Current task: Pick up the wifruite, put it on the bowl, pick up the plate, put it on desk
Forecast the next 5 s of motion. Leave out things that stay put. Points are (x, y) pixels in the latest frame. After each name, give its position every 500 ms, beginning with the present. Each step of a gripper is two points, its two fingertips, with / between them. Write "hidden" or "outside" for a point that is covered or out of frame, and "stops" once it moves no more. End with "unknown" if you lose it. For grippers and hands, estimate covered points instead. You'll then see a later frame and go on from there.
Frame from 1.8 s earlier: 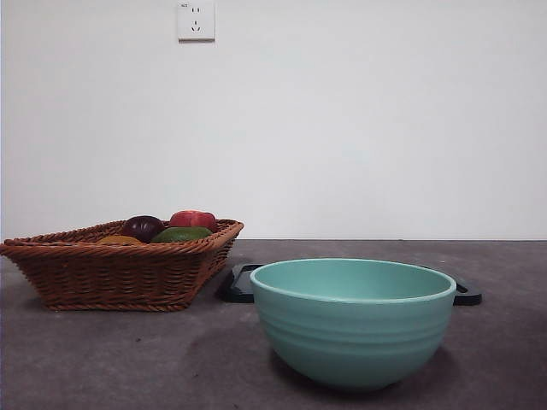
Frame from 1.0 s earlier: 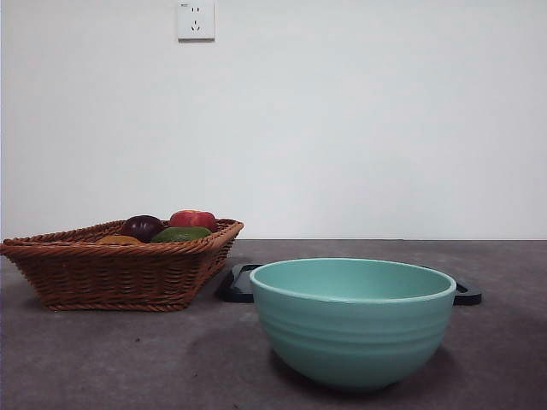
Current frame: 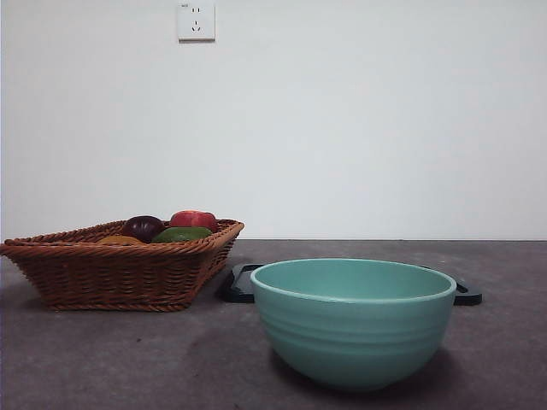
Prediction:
left gripper: outside outside outside outside outside outside outside outside (62, 76)/(154, 59) (58, 191)/(148, 177) (76, 244)/(163, 239)

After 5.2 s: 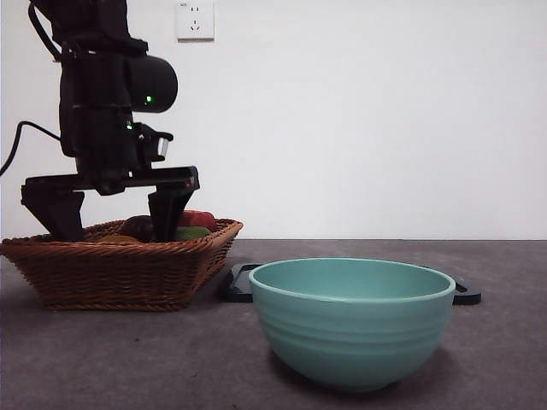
orange fruit: (120, 256) (120, 255) (115, 191) (149, 64) (250, 36) (324, 158) (358, 261) (353, 296) (351, 317) (351, 324) (351, 325)
left gripper: (79, 260)/(166, 256) (92, 262)/(145, 261) (96, 204)/(150, 206) (129, 86)/(193, 80) (235, 81)/(306, 49) (295, 186)/(382, 180) (328, 282)/(414, 291) (321, 314)/(405, 326) (310, 316)/(409, 326) (303, 210)/(435, 198) outside

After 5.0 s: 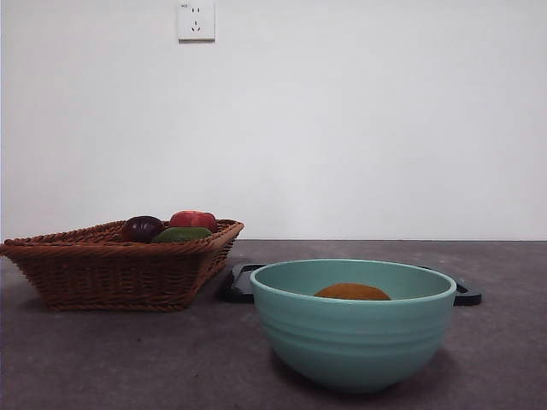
right gripper: outside outside outside outside outside (457, 0)/(538, 75) (400, 132)/(501, 173) (406, 268)/(506, 266) (410, 293)/(478, 289) (413, 297)/(440, 294) (405, 293)/(418, 290)

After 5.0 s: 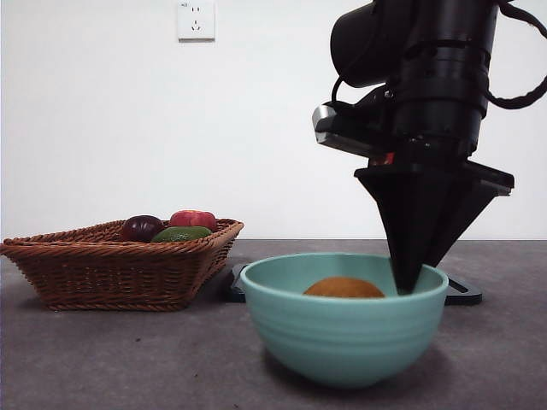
orange fruit: (344, 317) hidden (325, 259) hidden hidden hidden hidden hidden hidden hidden hidden
teal bowl: (344, 317) (340, 234) (322, 258) stops
left gripper: outside outside outside outside outside outside outside outside outside (198, 125)/(309, 80) (273, 185)/(360, 176)
right gripper: (404, 293)/(417, 290) (391, 214)/(398, 213) (363, 242)/(371, 241) (359, 167)/(427, 176) (396, 4)/(473, 26) outside outside outside outside outside outside

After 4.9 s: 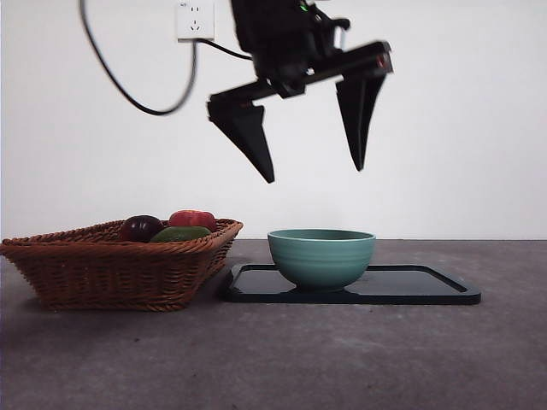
orange fruit: hidden hidden hidden hidden hidden (319, 184) (297, 118) (204, 72) (87, 126) (128, 223) (134, 259)
left gripper: (271, 182)/(360, 170) (286, 210)/(361, 215) (289, 242)/(356, 245) (296, 252)/(348, 255) (301, 255)/(342, 257) (301, 197)/(343, 198) (277, 113)/(323, 113) (184, 68)/(233, 66) (65, 123)/(122, 123) (107, 222)/(157, 219) (108, 238)/(161, 234)

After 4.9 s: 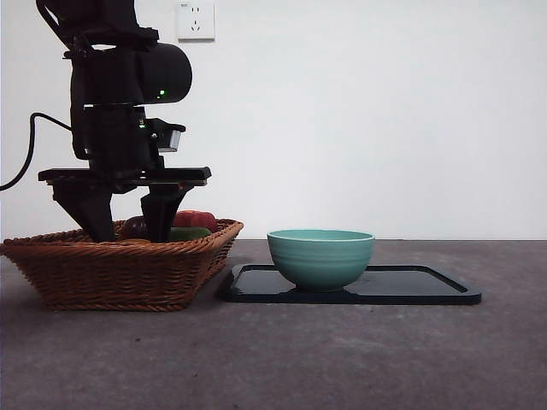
teal bowl: (320, 260) (320, 260) (320, 260) (320, 260) (320, 260) (320, 260) (320, 260) (320, 260) (322, 259) (342, 156) (340, 141)
left gripper: (111, 256)/(159, 255) (97, 165)/(169, 154) outside outside outside outside outside outside outside outside outside
right gripper: outside outside outside outside outside outside (321, 107)/(400, 138) (331, 197)/(407, 219) (354, 251)/(383, 257) (391, 148)/(399, 149) (399, 122)/(410, 123)

